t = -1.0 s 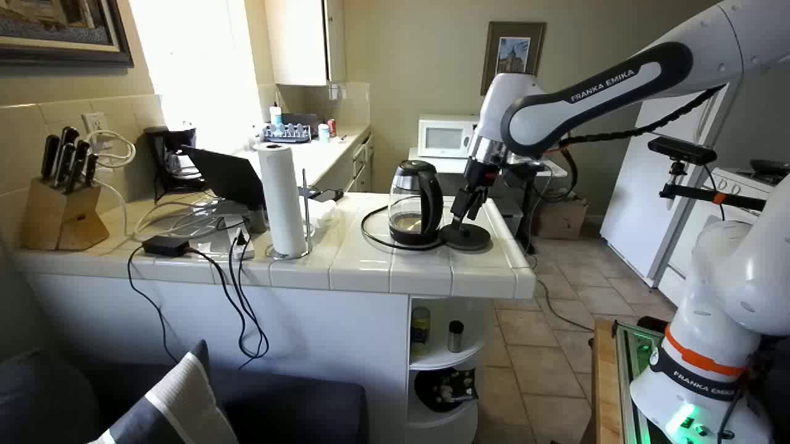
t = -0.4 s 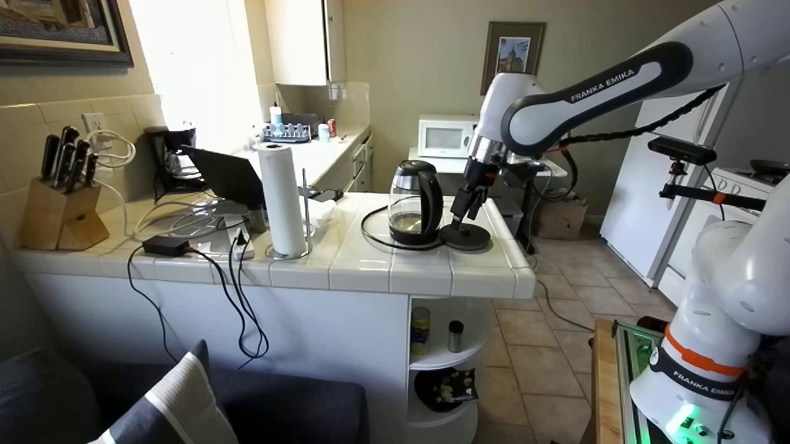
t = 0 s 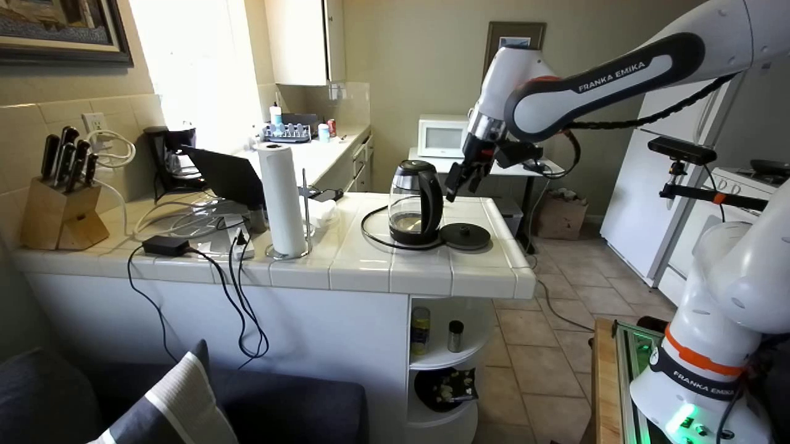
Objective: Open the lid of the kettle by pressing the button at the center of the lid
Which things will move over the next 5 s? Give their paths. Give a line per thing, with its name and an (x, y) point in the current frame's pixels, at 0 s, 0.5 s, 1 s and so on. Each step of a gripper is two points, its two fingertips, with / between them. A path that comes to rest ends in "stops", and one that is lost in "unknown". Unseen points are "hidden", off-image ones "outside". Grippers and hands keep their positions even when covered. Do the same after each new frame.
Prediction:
gripper: (470, 192)/(450, 200) (462, 150)/(445, 156) (441, 138)/(439, 139) (424, 148)/(424, 148) (422, 155)/(422, 155) (418, 160)/(418, 160) (417, 160)/(416, 160) (416, 160)/(416, 160) (416, 161)/(416, 161) (413, 150)/(412, 150) (431, 131)/(431, 131)

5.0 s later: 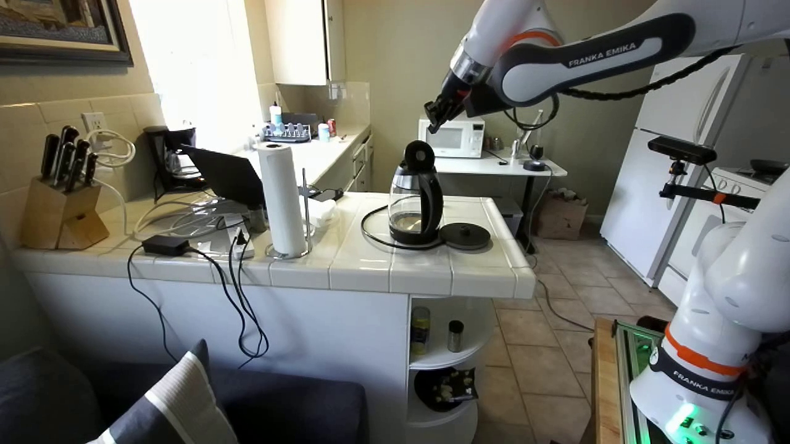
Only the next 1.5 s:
gripper: (431, 131)/(431, 131) (461, 133)/(461, 133) (470, 126)/(460, 128) (493, 111)/(474, 118)

